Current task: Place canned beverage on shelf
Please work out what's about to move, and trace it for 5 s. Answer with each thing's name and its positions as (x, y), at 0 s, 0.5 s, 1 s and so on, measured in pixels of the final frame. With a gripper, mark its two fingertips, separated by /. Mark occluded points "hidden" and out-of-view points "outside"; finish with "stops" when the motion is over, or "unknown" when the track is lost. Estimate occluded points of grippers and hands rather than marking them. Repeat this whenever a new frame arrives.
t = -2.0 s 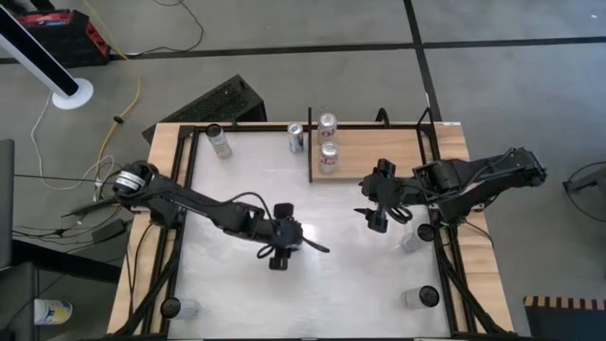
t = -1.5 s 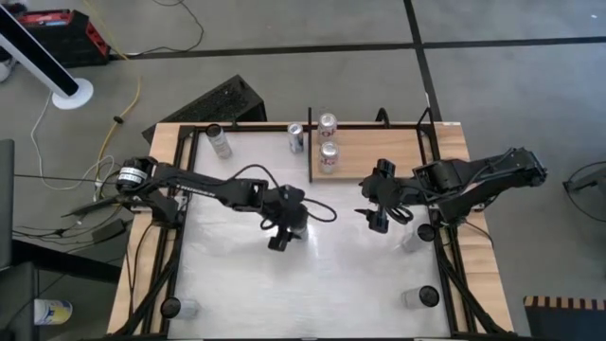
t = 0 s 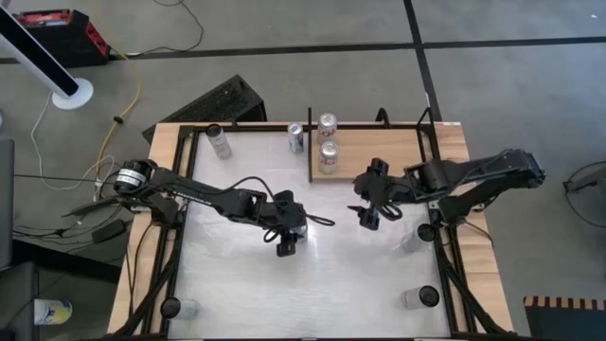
slim silver and blue can: (298, 232) (293, 224) (290, 221) (298, 216) (307, 210) (329, 182) (354, 145) (353, 136) stops
robot's left gripper: (303, 221)/(304, 234) (295, 211)/(295, 226) (292, 210)/(292, 225) (296, 207)/(296, 222) (299, 202)/(299, 220) (276, 179)/(280, 206) (271, 178)/(276, 205) (271, 180)/(275, 207) stops
robot's right gripper: (348, 207)/(353, 184) (323, 222)/(326, 199) (297, 230)/(296, 207) (291, 226)/(290, 204) (295, 222)/(293, 206) (333, 186)/(334, 170) (345, 145)/(349, 135) (345, 137)/(352, 128) stops

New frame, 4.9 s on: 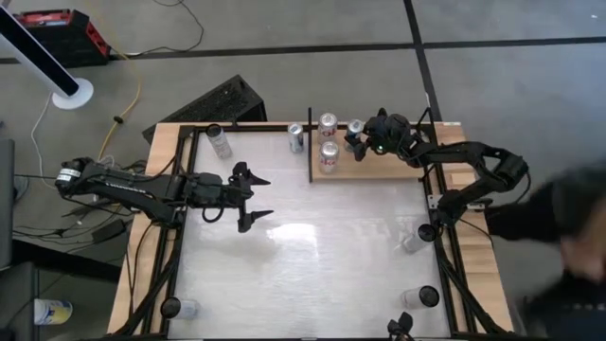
robot's left gripper: (271, 183)/(274, 210) (271, 183)/(273, 210) (271, 183)/(274, 210) (271, 180)/(274, 207) (272, 181)/(274, 207) (272, 179)/(275, 205) (271, 179)/(274, 205) (271, 179)/(274, 206) (271, 180)/(273, 206) (275, 158)/(282, 182) (285, 122)/(295, 143)
robot's right gripper: (345, 137)/(354, 127) (349, 138)/(358, 128) (352, 124)/(360, 113) (358, 156)/(359, 152) (362, 151)/(362, 151) (360, 141)/(360, 141) (354, 146)/(354, 145) (353, 135)/(353, 135) (353, 135)/(353, 135) (344, 163)/(344, 163) (343, 187)/(343, 186)

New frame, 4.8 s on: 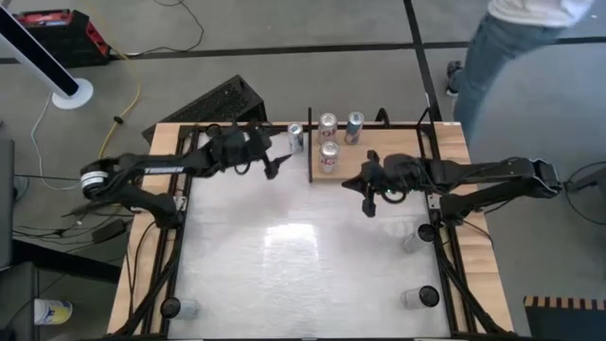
slim silver and blue can: (296, 138) (296, 138) (296, 138) (297, 139) (294, 146) (284, 176) (287, 198) (290, 219) (293, 237) stops
robot's left gripper: (282, 133)/(292, 154) (292, 118)/(301, 137) (294, 117)/(303, 135) (296, 123)/(303, 136) (296, 134)/(301, 143) (291, 173)/(290, 186) (297, 210)/(293, 224) (303, 226)/(296, 240) (306, 226)/(296, 245) (306, 211)/(302, 232) (300, 213)/(302, 234)
robot's right gripper: (342, 184)/(342, 184) (343, 186)/(344, 186) (344, 183)/(344, 183) (343, 176)/(343, 175) (342, 176)/(342, 175) (334, 175)/(334, 174) (327, 179)/(327, 178) (327, 192)/(327, 191) stops

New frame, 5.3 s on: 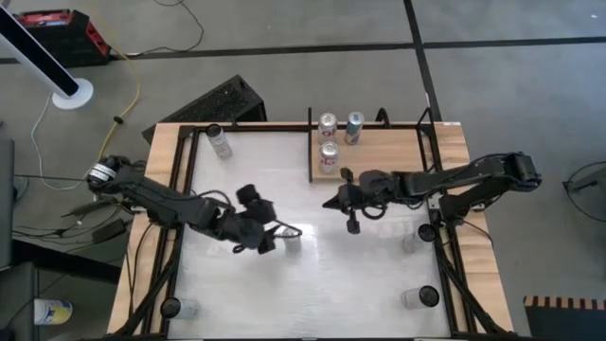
robot's left gripper: (275, 203)/(282, 224) (271, 227)/(274, 242) (282, 249)/(282, 249) (285, 241)/(285, 241) (283, 236)/(283, 236) (282, 245)/(282, 245) (286, 242)/(286, 242) (289, 231)/(289, 231) (287, 250)/(287, 250) (291, 241)/(291, 241) (293, 233)/(293, 233)
robot's right gripper: (322, 207)/(322, 206) (310, 230)/(310, 229) (300, 236)/(300, 235) (299, 237)/(299, 236) (305, 243)/(305, 242) (301, 231)/(301, 230) (301, 237)/(301, 236) (310, 243)/(310, 243) (307, 229)/(307, 228) (305, 232)/(305, 231) (308, 243)/(308, 243)

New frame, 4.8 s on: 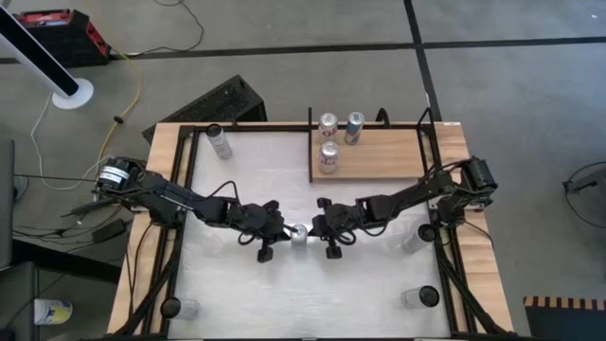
slim silver and blue can: (299, 237) (300, 240) (300, 240) (300, 240) (300, 240) (300, 240) (300, 240) (300, 240) (301, 240) (310, 234) (348, 205)
robot's left gripper: (292, 237)/(292, 237) (292, 231)/(292, 231) (284, 223)/(284, 223) (277, 213)/(277, 213) stops
robot's right gripper: (308, 236)/(308, 236) (314, 246)/(314, 246) (316, 237)/(315, 234) (306, 242)/(302, 227) (297, 249)/(293, 223) (297, 246)/(296, 221) (295, 249)/(294, 225) (296, 244)/(296, 225) (297, 245)/(297, 226) (304, 242)/(303, 225) (346, 212)/(344, 194)

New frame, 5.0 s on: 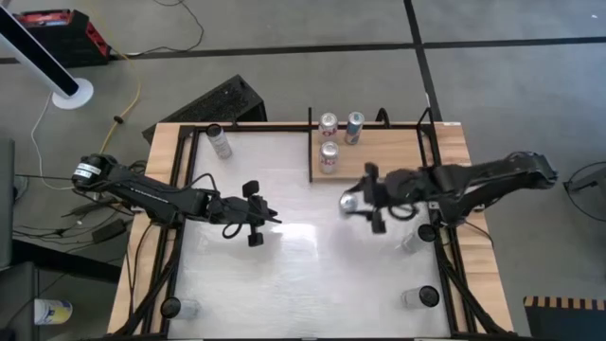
slim silver and blue can: (348, 205) (362, 160) (357, 153) stops
robot's left gripper: (278, 213)/(278, 213) (279, 215)/(279, 215) (278, 217)/(278, 217) (278, 216)/(278, 216) (278, 216)/(278, 216) (278, 218)/(278, 218) (279, 218)/(279, 218) (279, 220)/(279, 220) (284, 218)/(284, 218) (289, 210)/(289, 210) (290, 204)/(290, 204)
robot's right gripper: (346, 212)/(344, 194) (360, 161)/(363, 146) (355, 150)/(356, 137) (354, 148)/(356, 135) (353, 151)/(355, 135) (366, 155)/(367, 139) (399, 198)/(409, 185) (408, 238)/(418, 224) (410, 276)/(419, 260) (421, 299)/(438, 289) (421, 304)/(439, 293)

